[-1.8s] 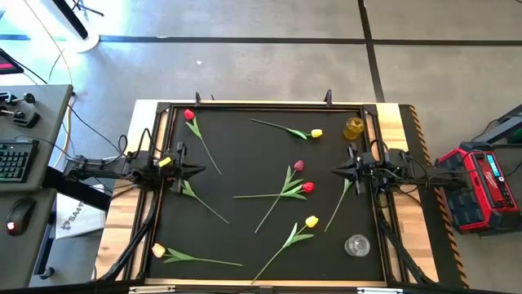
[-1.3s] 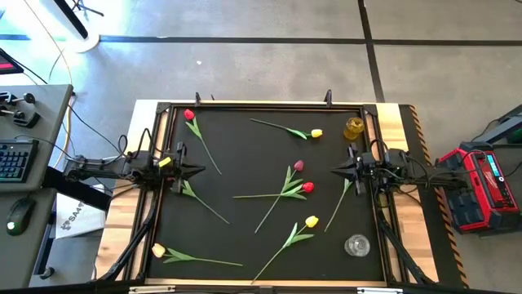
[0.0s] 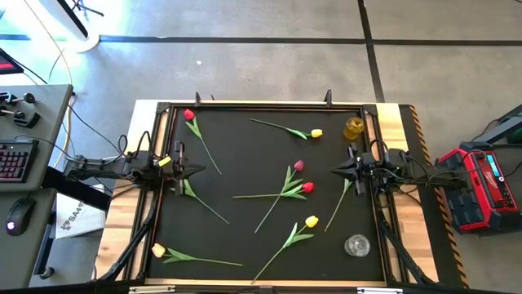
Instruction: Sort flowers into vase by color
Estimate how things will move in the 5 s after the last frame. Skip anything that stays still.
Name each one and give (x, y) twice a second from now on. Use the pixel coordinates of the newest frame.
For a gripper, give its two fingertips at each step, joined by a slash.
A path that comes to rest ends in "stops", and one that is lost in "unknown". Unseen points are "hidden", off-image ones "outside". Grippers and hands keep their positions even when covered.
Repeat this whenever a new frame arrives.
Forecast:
white tulip: (343, 194) (343, 194) (343, 194) (343, 194) (343, 194) (343, 194) (343, 194) (342, 194) (340, 190) (331, 173) (339, 147)
right gripper: (330, 170)/(330, 171) (340, 151)/(339, 153) (342, 146)/(341, 150) (331, 147)/(331, 155) (327, 155)/(332, 163) (330, 171)/(343, 177) (333, 180)/(347, 185) (335, 184)/(346, 188) (335, 184)/(344, 187) (329, 170)/(334, 171) (338, 146)/(341, 148)

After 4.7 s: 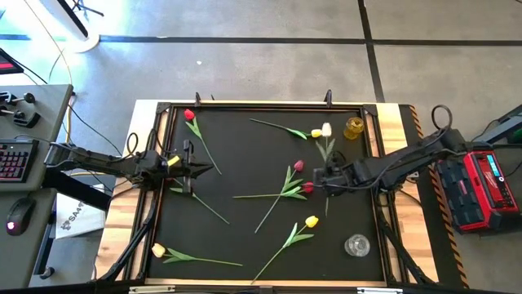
white tulip: (327, 166) (347, 135) (363, 112) (370, 103) (375, 97) (370, 105) (363, 121) hidden hidden hidden hidden
right gripper: (326, 164)/(329, 165) (346, 135)/(349, 136) (360, 114)/(364, 116) (366, 107)/(370, 109) (370, 102)/(375, 104) (366, 105)/(373, 108) (358, 106)/(374, 114) (354, 105)/(371, 114) (351, 104)/(369, 114) (350, 100)/(369, 110) (349, 97)/(368, 107)

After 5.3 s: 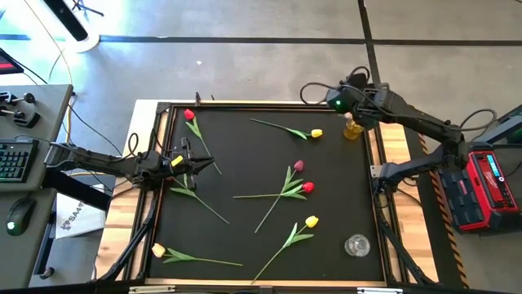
dark pink tulip: (281, 194) (281, 194) (281, 194) (281, 194) (281, 194) (281, 194) (281, 194) (281, 194) (281, 194) (293, 194) (295, 187)
red tulip: (278, 194) (278, 194) (278, 194) (278, 194) (278, 194) (278, 194) (278, 194) (278, 194) (278, 194) (289, 195) (291, 191)
right gripper: (349, 95)/(368, 105) (311, 117)/(325, 128) (278, 143)/(287, 157) (267, 169)/(281, 180) (273, 177)/(291, 185) (279, 173)/(298, 178) (282, 170)/(301, 175) (283, 170)/(302, 175) (288, 171)/(298, 173) (292, 171)/(297, 172) (289, 166)/(293, 166)

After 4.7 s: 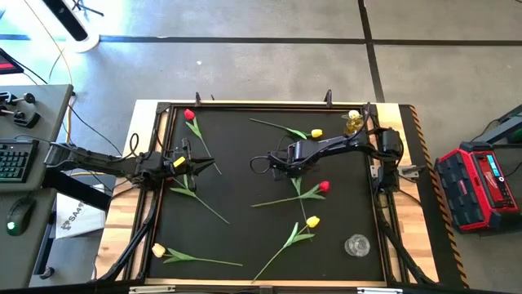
dark pink tulip: (299, 194) (291, 180) (291, 153) (312, 128) (339, 107) (358, 94) (368, 91) (369, 94) (364, 98) hidden (355, 111)
red tulip: (296, 196) (288, 187) (286, 194) stops
right gripper: (294, 171)/(297, 171) (286, 161)/(290, 161) (289, 140)/(292, 141) (311, 117)/(315, 117) (340, 96)/(344, 97) (360, 83)/(364, 85) (372, 80)/(376, 83) (373, 84)/(377, 86) (366, 88)/(370, 90) (354, 92)/(370, 100) (347, 95)/(354, 109)

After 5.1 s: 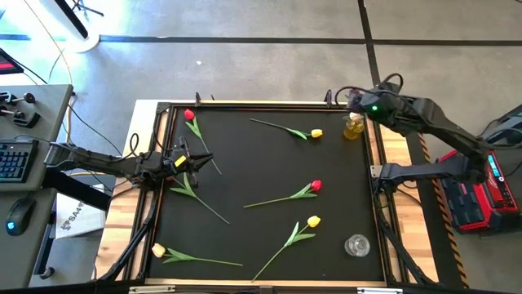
left gripper: (214, 154)/(214, 156) (214, 156)/(214, 157) (214, 162)/(214, 164) (214, 175)/(214, 179) (210, 194)/(207, 201) (199, 223)/(191, 233) (188, 248)/(168, 260) (183, 252)/(163, 265) (181, 249)/(166, 267) (179, 251)/(169, 269) (176, 257)/(175, 261)
right gripper: (346, 96)/(352, 110) (318, 115)/(324, 132) (286, 134)/(291, 153) (271, 149)/(267, 165) (261, 159)/(250, 173) (256, 162)/(245, 174) (251, 173)/(241, 185) (253, 184)/(243, 196) stops

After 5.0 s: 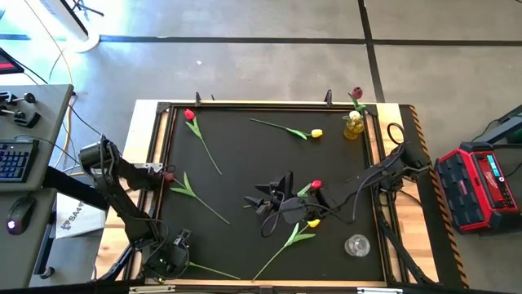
peach tulip: (192, 263) (196, 258) (217, 234) (236, 211) (245, 202) (248, 198) (249, 195) (259, 176) (275, 152) (305, 122) (329, 100)
left gripper: (176, 257)/(175, 261) (184, 248)/(181, 252) (210, 225)/(207, 228) (231, 204)/(228, 207) (240, 194)/(237, 197) (242, 190)/(240, 194) (242, 183)/(239, 192) (246, 183)/(244, 194) (248, 180)/(246, 191) (248, 174)/(246, 184) (250, 174)/(248, 184)
right gripper: (254, 186)/(244, 198) (250, 194)/(241, 206) (241, 211)/(234, 224) (242, 208)/(239, 223) (243, 200)/(241, 214) (246, 198)/(245, 203) (248, 196)/(248, 199) (260, 179)/(260, 183) (277, 158)/(277, 161) (306, 131)/(307, 134) (329, 112)/(332, 114)

